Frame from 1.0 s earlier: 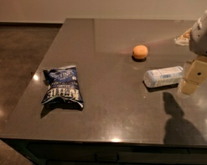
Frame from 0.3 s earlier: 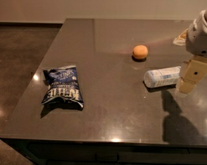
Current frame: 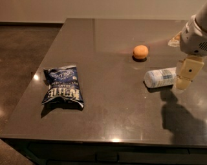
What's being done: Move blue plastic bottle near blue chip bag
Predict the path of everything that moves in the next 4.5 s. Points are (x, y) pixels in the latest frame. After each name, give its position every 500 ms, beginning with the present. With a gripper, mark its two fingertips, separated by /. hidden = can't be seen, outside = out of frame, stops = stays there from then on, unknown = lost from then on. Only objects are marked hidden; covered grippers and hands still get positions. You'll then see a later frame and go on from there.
blue plastic bottle: (167, 77) (167, 77) (167, 77) (167, 77) (167, 77) (165, 78) (154, 79) (138, 79) (121, 80) (114, 81)
robot gripper: (178, 92)/(169, 44) (179, 89)/(168, 46) (179, 90)/(166, 51) (178, 92)/(164, 57) (177, 95)/(162, 64) (168, 90)/(161, 69) (155, 89)/(150, 71) (139, 89)/(134, 71) (124, 90)/(117, 72) (117, 90)/(111, 73)

